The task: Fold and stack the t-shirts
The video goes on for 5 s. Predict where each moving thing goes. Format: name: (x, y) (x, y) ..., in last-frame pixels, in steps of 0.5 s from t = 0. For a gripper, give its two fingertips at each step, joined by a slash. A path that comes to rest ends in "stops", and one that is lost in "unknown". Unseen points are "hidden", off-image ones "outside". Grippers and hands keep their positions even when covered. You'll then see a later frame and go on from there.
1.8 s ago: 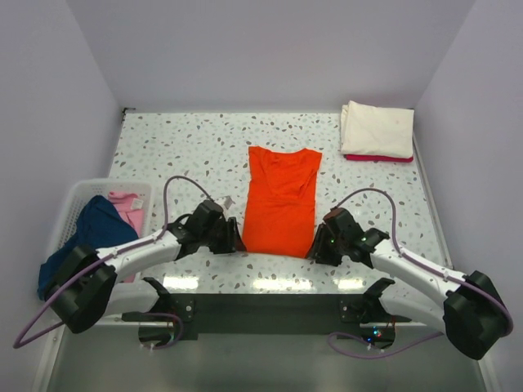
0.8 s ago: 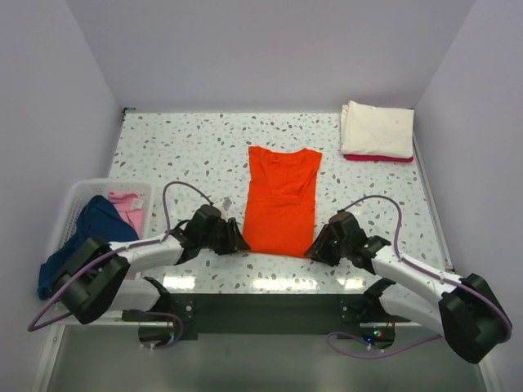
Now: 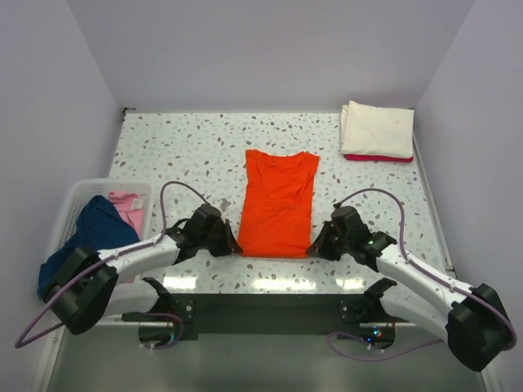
orange t-shirt: (279, 205) (279, 212) (279, 216) (278, 208) (278, 200) (278, 196) (278, 195) (278, 195) (278, 195) (279, 193) (280, 187)
robot's left gripper: (240, 250)/(240, 250) (238, 265)/(238, 265) (245, 248)/(245, 248) (245, 222)/(245, 222) (249, 179)/(249, 179) (240, 167)/(248, 161) (243, 161)/(251, 158) (245, 165)/(252, 163) (250, 167)/(255, 166) (252, 167)/(252, 167) (248, 159)/(248, 159)
robot's right gripper: (307, 252)/(307, 252) (314, 266)/(314, 266) (318, 254)/(318, 254) (309, 228)/(309, 228) (308, 187)/(308, 187) (306, 169)/(316, 175) (302, 165)/(314, 168) (302, 174)/(313, 176) (303, 175)/(307, 176) (305, 174)/(306, 174) (308, 164)/(309, 164)

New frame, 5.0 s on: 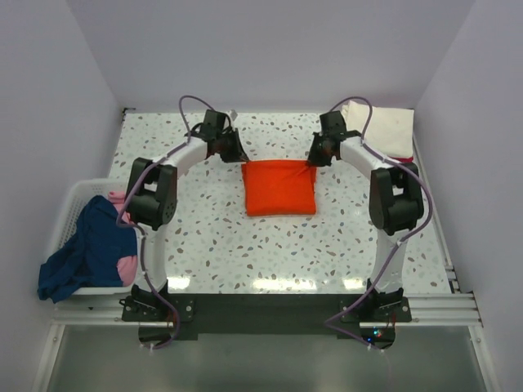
robot's left gripper: (248, 159)/(248, 159) (238, 153)/(249, 150) (269, 168)/(269, 168) (279, 199)/(279, 199) (280, 197)/(280, 197) (289, 199)/(289, 199) (291, 204)/(291, 204) (291, 199)/(292, 199) (275, 187)/(276, 187) (269, 188)/(271, 187) (264, 185)/(266, 184)
robot's right gripper: (308, 164)/(309, 164) (308, 158)/(321, 163) (300, 164)/(306, 166) (303, 178)/(308, 180) (301, 174)/(307, 177) (298, 169)/(303, 171) (300, 165)/(305, 169) (307, 149)/(318, 156) (308, 172)/(325, 179) (299, 178)/(316, 182) (299, 181)/(299, 181)

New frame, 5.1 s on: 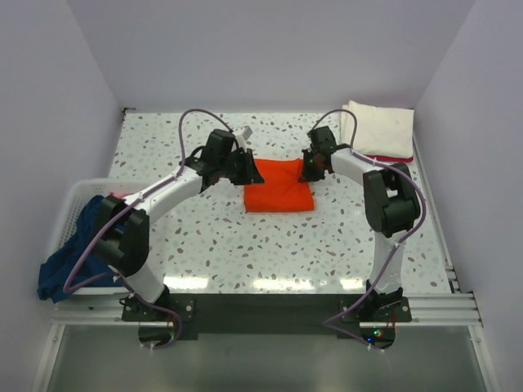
orange t-shirt: (279, 185) (295, 169) (313, 147) (338, 132) (353, 125) (363, 120) (371, 116) (372, 120) (370, 127) stops
robot's left gripper: (262, 181)/(263, 181) (250, 178)/(251, 178) (246, 179)/(247, 179) (244, 187)/(245, 187) (244, 191)/(245, 190) (244, 193)/(245, 193) (244, 195)/(245, 195) (244, 196)/(245, 196) (244, 195)/(246, 195) (239, 189)/(242, 189) (227, 199)/(230, 199)
robot's right gripper: (302, 180)/(302, 180) (316, 154)/(316, 154) (331, 128)/(331, 128) (355, 111)/(356, 111) (370, 105)/(371, 104) (384, 104)/(385, 104) (390, 98)/(390, 98) (389, 102)/(405, 105) (372, 107)/(398, 114) (315, 145)/(342, 148) (311, 191)/(337, 193)

